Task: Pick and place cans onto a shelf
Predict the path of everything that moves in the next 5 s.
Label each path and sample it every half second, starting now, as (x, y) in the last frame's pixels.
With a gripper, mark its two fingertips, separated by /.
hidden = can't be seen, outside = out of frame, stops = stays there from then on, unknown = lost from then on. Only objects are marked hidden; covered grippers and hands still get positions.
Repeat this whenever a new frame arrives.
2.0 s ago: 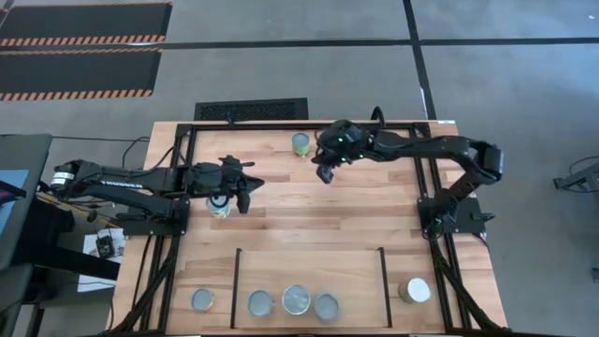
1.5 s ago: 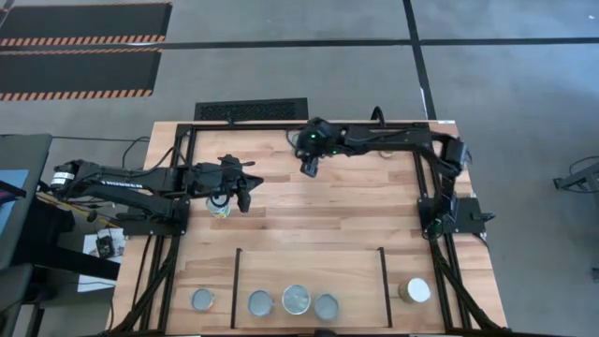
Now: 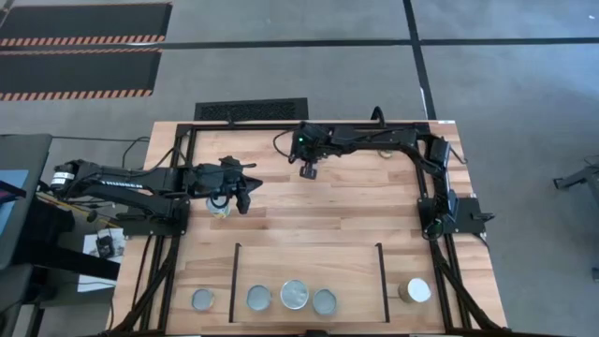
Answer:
green can: hidden hidden (352, 233) (353, 277) (358, 297) (362, 299) stops
robot's left gripper: (262, 182)/(262, 182) (263, 185)/(263, 185) (263, 188)/(263, 188) (263, 188)/(263, 188) (263, 189)/(263, 189) (263, 189)/(263, 189) (264, 189)/(264, 189) (265, 192)/(265, 192) (264, 190)/(264, 190) (239, 199)/(239, 199) (218, 208)/(220, 210)
robot's right gripper: (301, 156)/(301, 155) (309, 167)/(309, 167) (353, 242)/(353, 242) (359, 302)/(359, 301) (362, 312)/(362, 311) (368, 319)/(365, 312) (366, 301)/(364, 292) (363, 215)/(363, 215) (351, 183)/(351, 183) stops

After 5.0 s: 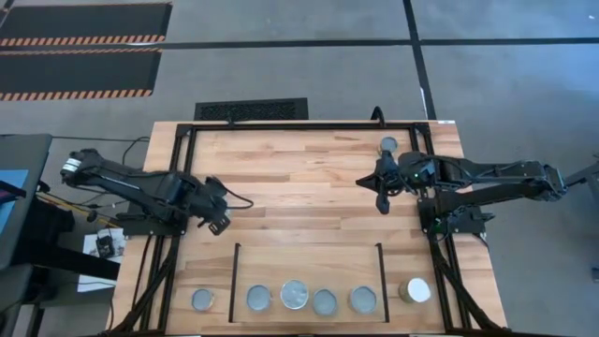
white and green can: hidden hidden hidden (239, 210) (281, 207) (315, 205) (313, 211) stops
robot's left gripper: (218, 208)/(220, 210) (223, 204)/(228, 211) (224, 205)/(226, 209) (237, 209)/(237, 209) (289, 195)/(289, 195) (312, 209)/(312, 209) (314, 214)/(314, 217) (323, 208)/(323, 208) (294, 194)/(294, 194) (264, 184)/(264, 184) (258, 186)/(258, 186)
robot's right gripper: (355, 183)/(356, 182) (355, 184)/(355, 184) (355, 183)/(355, 183) (354, 182)/(354, 181) (354, 182)/(354, 181) (353, 181)/(353, 181) (352, 180)/(352, 180) (351, 180)/(351, 180) (333, 202)/(333, 201) (317, 213)/(315, 206) (321, 218)/(317, 209)

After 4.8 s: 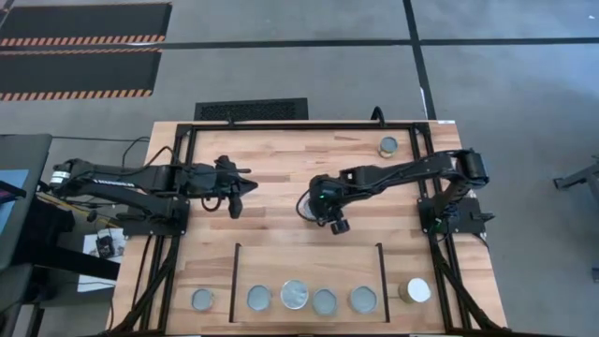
white and green can: (313, 211) (313, 211) (332, 207) (356, 236) (360, 255) (361, 259) stops
robot's right gripper: (318, 218)/(315, 208) (322, 216)/(321, 212) (334, 210)/(334, 209) (361, 244)/(361, 242) (365, 270)/(364, 269) (364, 271)/(363, 269) (366, 275)/(364, 270) (364, 278)/(360, 268) (365, 238)/(365, 237) (355, 201)/(355, 201) (380, 194)/(380, 194)

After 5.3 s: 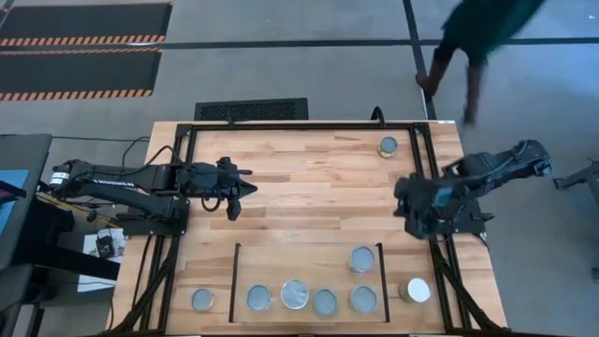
tall can with shiny gold lid: (414, 290) (414, 290) (414, 290) (414, 290) (406, 272) (398, 253) (390, 235) hidden hidden hidden (306, 213)
robot's right gripper: (393, 216)/(393, 216) (421, 252)/(421, 252) (423, 287)/(423, 285) (410, 302)/(414, 292) (410, 301)/(414, 293) (413, 280)/(414, 279) (396, 235)/(397, 235) (361, 199)/(361, 199) (328, 199)/(328, 199) (313, 204)/(313, 204) (306, 212)/(306, 211)

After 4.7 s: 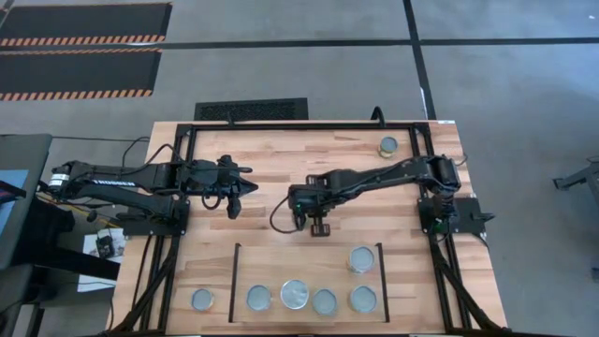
tall can with shiny gold lid: (307, 212) (305, 214) (305, 214) (305, 214) (305, 214) (305, 214) (307, 213) (299, 220) (291, 228) (291, 240) (290, 251)
robot's left gripper: (258, 187)/(258, 187) (258, 187)/(258, 187) (264, 192)/(264, 192) (285, 209)/(285, 209) (301, 215)/(300, 220) (302, 213)/(300, 219) (302, 216)/(301, 218) (291, 214)/(291, 214) (285, 230)/(285, 230) (283, 255)/(283, 255) (284, 263)/(284, 263)
robot's right gripper: (309, 210)/(309, 210) (306, 214)/(306, 210) (313, 210)/(313, 209) (338, 188)/(338, 188) (352, 177)/(352, 177) stops

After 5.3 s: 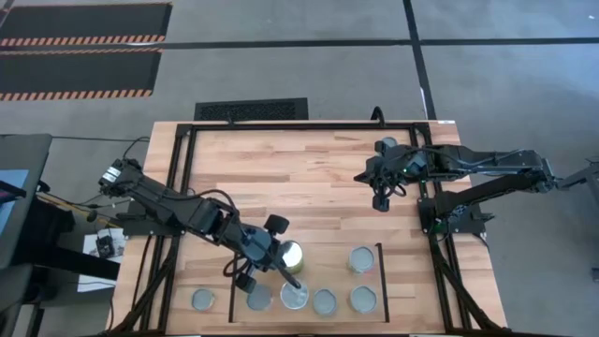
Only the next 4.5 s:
robot's left gripper: (284, 267)/(284, 267) (283, 269)/(282, 271) (281, 259)/(279, 263) (244, 263)/(244, 263) (228, 242)/(228, 242) (245, 214)/(245, 214) (247, 199)/(247, 199) (247, 198)/(247, 198) (247, 195)/(247, 195) (247, 193)/(247, 193)
robot's right gripper: (353, 180)/(354, 179) (354, 180)/(354, 179) (354, 180)/(354, 179) (353, 183)/(353, 183) (346, 182)/(346, 181) (355, 166)/(356, 165) (378, 152)/(388, 148) (378, 153)/(385, 149) (370, 157)/(371, 157) (331, 183)/(332, 183)

